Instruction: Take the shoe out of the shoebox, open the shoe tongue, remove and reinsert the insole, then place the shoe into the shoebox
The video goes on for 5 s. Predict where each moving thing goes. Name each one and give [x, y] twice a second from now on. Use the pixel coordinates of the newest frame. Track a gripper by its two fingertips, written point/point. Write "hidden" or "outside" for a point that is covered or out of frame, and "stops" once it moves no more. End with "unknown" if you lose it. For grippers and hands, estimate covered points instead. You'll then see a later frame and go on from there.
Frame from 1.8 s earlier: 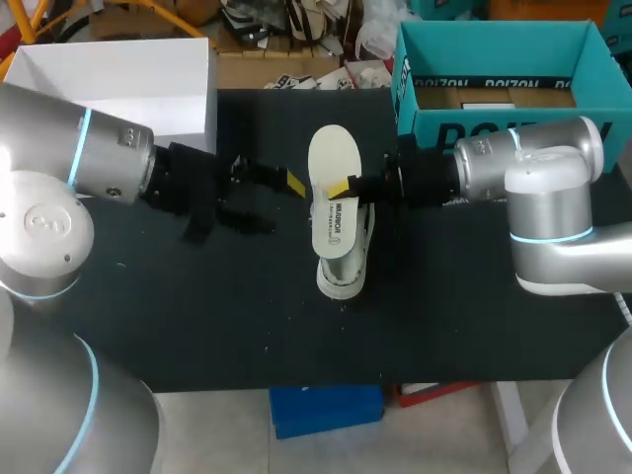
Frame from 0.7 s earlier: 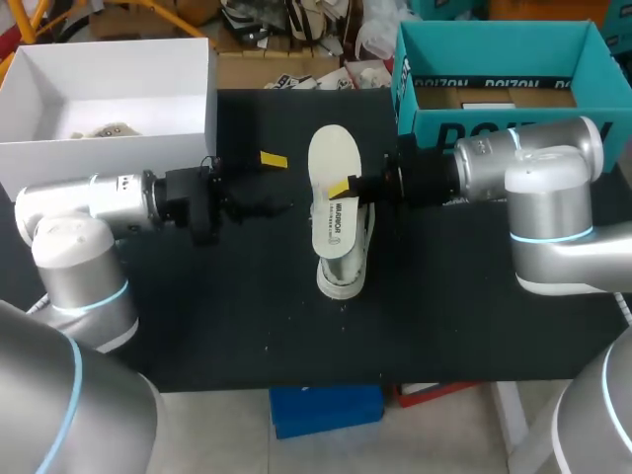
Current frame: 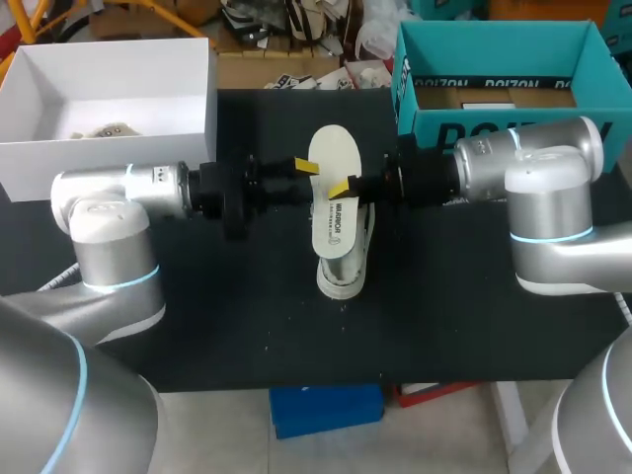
white insole: [335, 191] [335, 191] [336, 189] [318, 210] [290, 238] [268, 273] [258, 291] [258, 299] [263, 299] [267, 298] [276, 293]
robot's left gripper: [319, 171]/[320, 190] [331, 171]/[332, 183] [341, 172]/[342, 174] [330, 187]/[330, 189] [298, 217]/[297, 220] [275, 248]/[274, 251] [270, 282]/[269, 284] [275, 280]/[273, 282] [280, 281]/[279, 284] stops
robot's right gripper: [326, 196]/[327, 198] [326, 196]/[327, 198] [327, 196]/[328, 198] [335, 194]/[343, 216] [369, 204]/[388, 239] [404, 215]/[429, 252] [425, 225]/[452, 263] stops

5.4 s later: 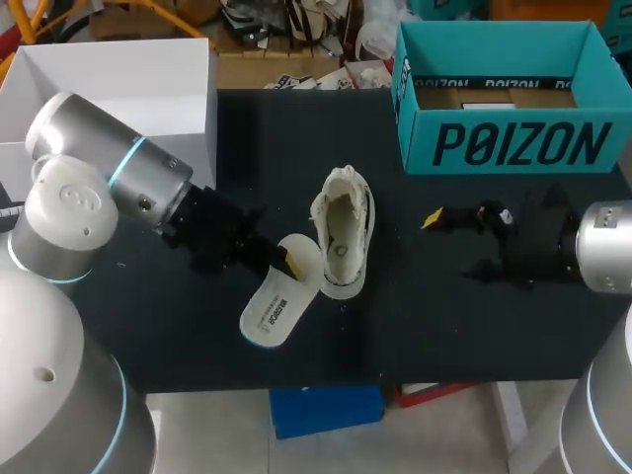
white insole: [283, 289] [306, 277] [321, 269] [329, 262] [333, 258] [333, 260] [331, 264] [339, 254] [336, 233] [350, 218] [365, 211]
robot's left gripper: [298, 277]/[296, 279] [319, 267]/[317, 270] [333, 262]/[331, 264] [339, 257]/[337, 259] [345, 246]/[343, 249] [348, 241]/[343, 247] [343, 248]/[332, 260] [342, 248]/[340, 250] [336, 223]/[335, 225] [352, 202]/[352, 204] [370, 196]/[370, 199]
robot's right gripper: [428, 226]/[454, 264] [428, 226]/[454, 264] [428, 226]/[454, 264] [428, 226]/[454, 264] [428, 226]/[454, 264] [428, 226]/[454, 264] [428, 226]/[454, 264] [428, 226]/[454, 264] [425, 216]/[449, 256] [417, 199]/[431, 234] [411, 200]/[411, 219]

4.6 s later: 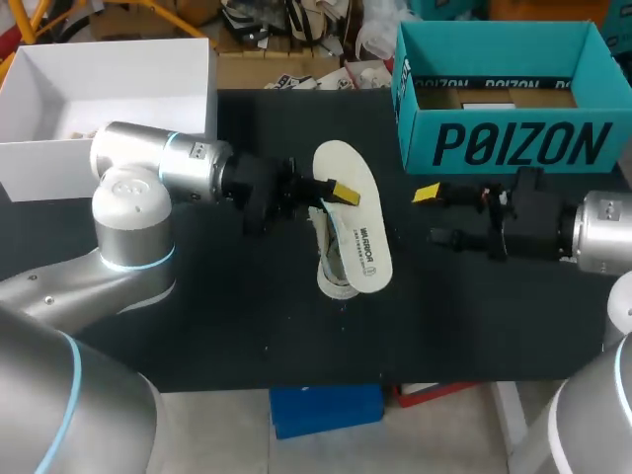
white insole: [354, 215] [367, 210] [374, 208] [380, 205] [378, 207] [376, 207] [377, 207] stops
robot's left gripper: [357, 202]/[357, 204] [372, 197]/[372, 199] [382, 194]/[382, 196] [389, 188]/[389, 190] [384, 194]/[384, 196] [382, 193]/[382, 199] [367, 181]/[361, 213] [355, 214]/[352, 243] [357, 205]/[355, 222] [372, 201]/[370, 218] [380, 207]/[380, 216]
robot's right gripper: [415, 198]/[426, 233] [408, 197]/[408, 217] [388, 196]/[390, 209] [385, 201]/[386, 209] [385, 202]/[386, 209] [386, 205]/[386, 207] stops

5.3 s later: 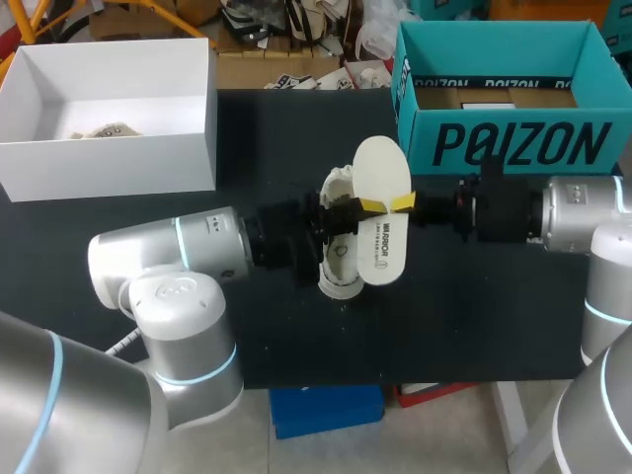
white insole: [382, 209] [365, 239] [319, 279] [308, 281] [322, 270] [333, 254] [340, 243] [342, 242] [343, 242] [344, 237] [345, 232]
robot's left gripper: [384, 210]/[384, 213] [370, 239]/[369, 241] [321, 281]/[320, 283] [310, 285]/[308, 287] [326, 272]/[324, 274] [338, 256]/[336, 257] [345, 241]/[343, 242] [364, 232]/[343, 249] [345, 253]/[330, 264] [338, 255]/[336, 256] [340, 243]/[338, 245]
robot's right gripper: [390, 207]/[390, 210] [419, 208]/[430, 236] [467, 237]/[488, 275] [491, 246]/[512, 284] [500, 248]/[521, 285] stops

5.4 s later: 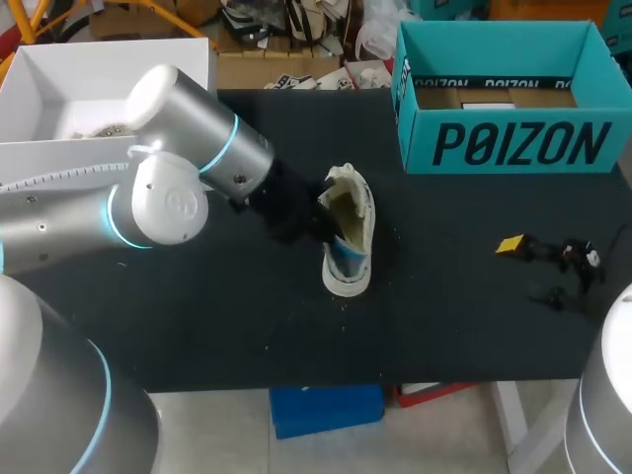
robot's left gripper: [343, 238]/[342, 240] [357, 223]/[333, 243] [337, 252]/[333, 254] [332, 259]/[332, 259] [338, 263]/[338, 263] [345, 266]/[345, 266] [347, 264]/[347, 264] [337, 250]/[337, 250] [336, 249]/[336, 249] [340, 264]/[340, 264] [344, 267]/[344, 267]

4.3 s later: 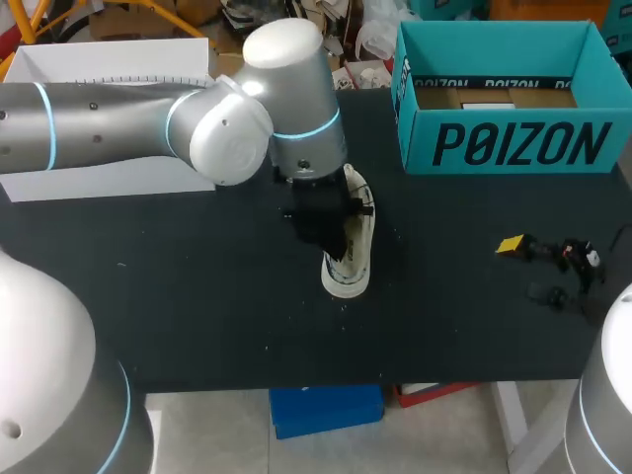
robot's left gripper: [342, 259]/[342, 259] [341, 268]/[341, 268] [346, 257]/[345, 257] [339, 222]/[297, 231] [304, 196]/[297, 201] [315, 163]/[315, 163] [343, 181]/[343, 181] [338, 217]/[338, 217] [329, 204]/[327, 206] [303, 188]/[278, 203] [307, 204]/[278, 214]

